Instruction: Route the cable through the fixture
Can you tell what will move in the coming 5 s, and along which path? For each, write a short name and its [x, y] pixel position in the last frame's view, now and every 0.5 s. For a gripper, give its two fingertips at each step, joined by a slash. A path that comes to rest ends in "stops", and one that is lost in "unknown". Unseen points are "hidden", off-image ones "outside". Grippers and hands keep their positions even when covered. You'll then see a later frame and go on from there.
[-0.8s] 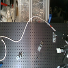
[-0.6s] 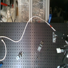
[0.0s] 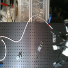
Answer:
robot's right gripper: [62, 40]/[62, 39] [56, 37]/[56, 37] [54, 37]/[54, 37] [49, 38]/[49, 37] [49, 40]/[49, 39] [52, 41]/[52, 41] [51, 39]/[51, 38] [51, 39]/[51, 39] [52, 40]/[52, 39] [52, 38]/[52, 37] [51, 37]/[51, 37]

